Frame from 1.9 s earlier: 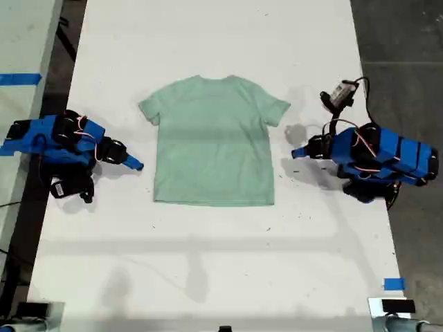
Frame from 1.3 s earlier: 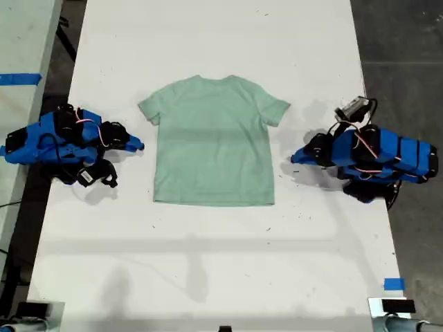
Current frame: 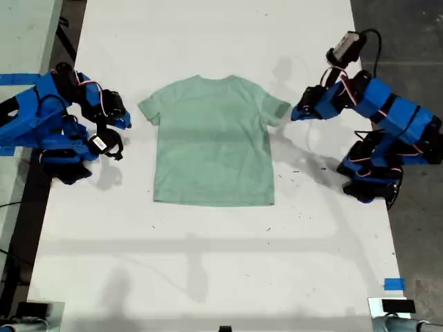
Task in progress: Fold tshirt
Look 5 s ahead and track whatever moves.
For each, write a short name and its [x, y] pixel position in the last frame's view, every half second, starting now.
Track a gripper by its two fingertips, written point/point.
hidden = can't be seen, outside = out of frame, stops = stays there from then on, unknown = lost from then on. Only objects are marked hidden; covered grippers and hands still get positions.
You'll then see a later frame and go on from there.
left gripper: [131, 125]/[128, 127] [134, 105]/[132, 108] [137, 94]/[134, 97] [137, 94]/[135, 98] [138, 94]/[135, 98] [139, 94]/[136, 98] [140, 94]/[137, 98] [140, 95]/[138, 98] [141, 95]/[138, 98] [153, 98]/[138, 101] [166, 98]/[142, 102]
right gripper: [291, 118]/[293, 120] [291, 97]/[293, 98] [283, 85]/[295, 87] [271, 97]/[294, 97] [274, 108]/[288, 108] [269, 107]/[275, 108] [242, 111]/[254, 111] [214, 115]/[232, 115] [224, 112]/[243, 112] [246, 116]/[263, 116] [258, 121]/[273, 121]

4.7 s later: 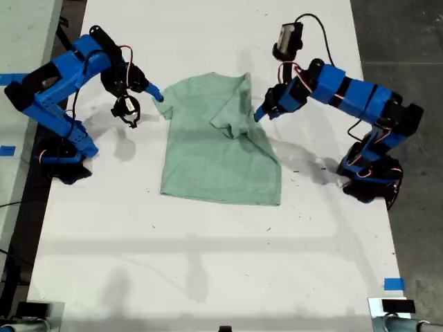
mint green t-shirt: [217, 142] [217, 142] [217, 142] [217, 142] [217, 142] [212, 139] [208, 137] stops
left gripper: [162, 100]/[138, 102] [168, 97]/[145, 102] [175, 94]/[151, 101] [180, 93]/[156, 102] [175, 100]/[158, 106] [163, 103]/[156, 107] [169, 98]/[166, 101] [189, 89]/[186, 92] [205, 101]/[186, 99] [201, 116]/[174, 112] [187, 134]/[159, 131]
right gripper: [255, 120]/[271, 120] [259, 121]/[275, 121] [263, 123]/[279, 123] [267, 124]/[282, 124] [267, 125]/[282, 125] [267, 126]/[282, 126] [267, 127]/[282, 127] [267, 128]/[282, 128] [269, 130]/[284, 130] [269, 133]/[284, 133] [264, 142]/[281, 141]

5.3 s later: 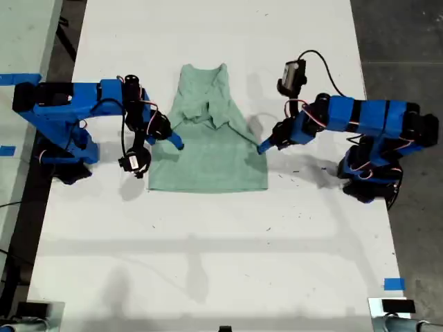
mint green t-shirt: [207, 137] [207, 137] [210, 137] [216, 139] [214, 140] [208, 138] [208, 138] [208, 138] [208, 138] [200, 139] [192, 140]
left gripper: [181, 148]/[153, 144] [180, 149]/[152, 145] [178, 148]/[150, 145] [177, 148]/[149, 145] [177, 148]/[149, 144] [176, 147]/[149, 144] [177, 148]/[149, 144] [179, 150]/[153, 148] [178, 159]/[161, 158] [172, 154]/[161, 154] [165, 149]/[162, 149]
right gripper: [258, 152]/[278, 149] [255, 164]/[275, 160] [258, 164]/[266, 162] [261, 161]/[264, 161] [245, 161]/[248, 161] [223, 166]/[230, 165] [211, 166]/[234, 163] [218, 154]/[243, 151] [220, 155]/[244, 151] [222, 156]/[246, 153] [224, 158]/[247, 154]

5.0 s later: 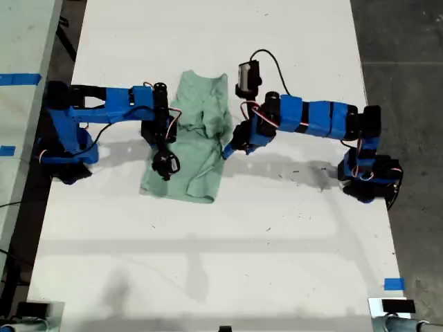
mint green t-shirt: [192, 140] [198, 139] [205, 138] [205, 138] [205, 138] [205, 138] [205, 138] [209, 149] [216, 155] [220, 133] [221, 118]
left gripper: [165, 149]/[162, 149] [187, 156]/[177, 154] [208, 163]/[192, 158] [201, 168]/[184, 162] [195, 173]/[176, 166] [192, 181]/[173, 174] [190, 188]/[178, 183] [187, 195]/[183, 194] [191, 184]/[188, 184] [195, 123]/[192, 125] [198, 107]/[188, 106]
right gripper: [224, 158]/[247, 154] [226, 158]/[249, 154] [228, 159]/[251, 154] [225, 167]/[248, 162] [223, 175]/[245, 169] [220, 185]/[240, 178] [220, 191]/[233, 186] [230, 198]/[233, 197] [237, 184]/[240, 183] [240, 118]/[244, 118] [237, 104]/[251, 103]

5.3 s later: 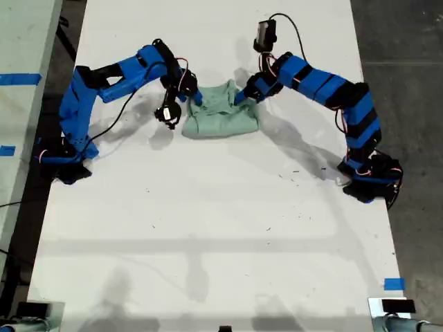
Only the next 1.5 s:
left gripper: [199, 104]/[184, 102] [177, 121]/[166, 120] [154, 137]/[148, 139] [141, 147]/[138, 150]
right gripper: [235, 104]/[257, 102] [258, 123]/[272, 124] [280, 143]/[287, 145] [294, 155]/[296, 158]

